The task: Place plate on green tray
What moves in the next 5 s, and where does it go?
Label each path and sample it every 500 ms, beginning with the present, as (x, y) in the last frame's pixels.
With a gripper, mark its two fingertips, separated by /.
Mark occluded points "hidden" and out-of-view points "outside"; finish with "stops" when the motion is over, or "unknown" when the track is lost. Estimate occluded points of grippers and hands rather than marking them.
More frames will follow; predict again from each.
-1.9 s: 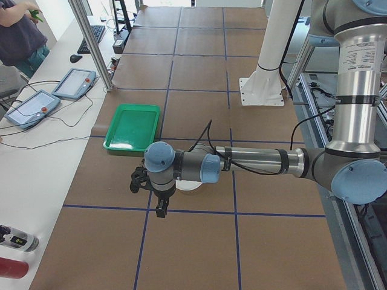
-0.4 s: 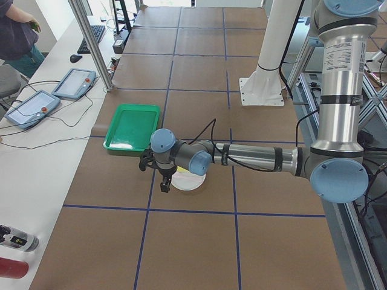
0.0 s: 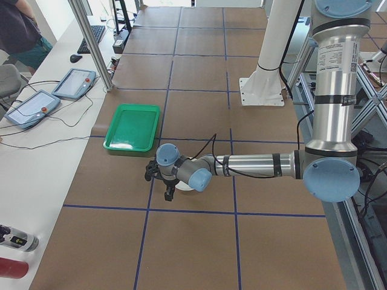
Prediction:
white plate with yellow utensil: (188, 174) (188, 174) (188, 174) (188, 174) (188, 174) (189, 172) (191, 169) (192, 162) (186, 153) (163, 137) (149, 126)
robot's left gripper: (170, 197)/(175, 179) (176, 199)/(180, 183) (178, 198)/(182, 182) (178, 196)/(182, 184) (179, 196)/(182, 183) (181, 193)/(183, 185) (185, 186)/(185, 185) (189, 178)/(190, 178) (181, 167)/(181, 167) (159, 152)/(159, 152) (149, 141)/(149, 141)

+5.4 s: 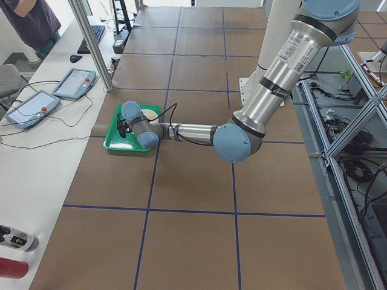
robot's left gripper: (146, 136)/(146, 135) (142, 134)/(142, 134) (142, 135)/(141, 133) (142, 138)/(138, 124) (138, 138)/(136, 121) (129, 136)/(133, 119) (123, 162)/(134, 145) (143, 198)/(151, 178) (162, 212)/(166, 190) (165, 214)/(169, 192) (166, 215)/(172, 193)

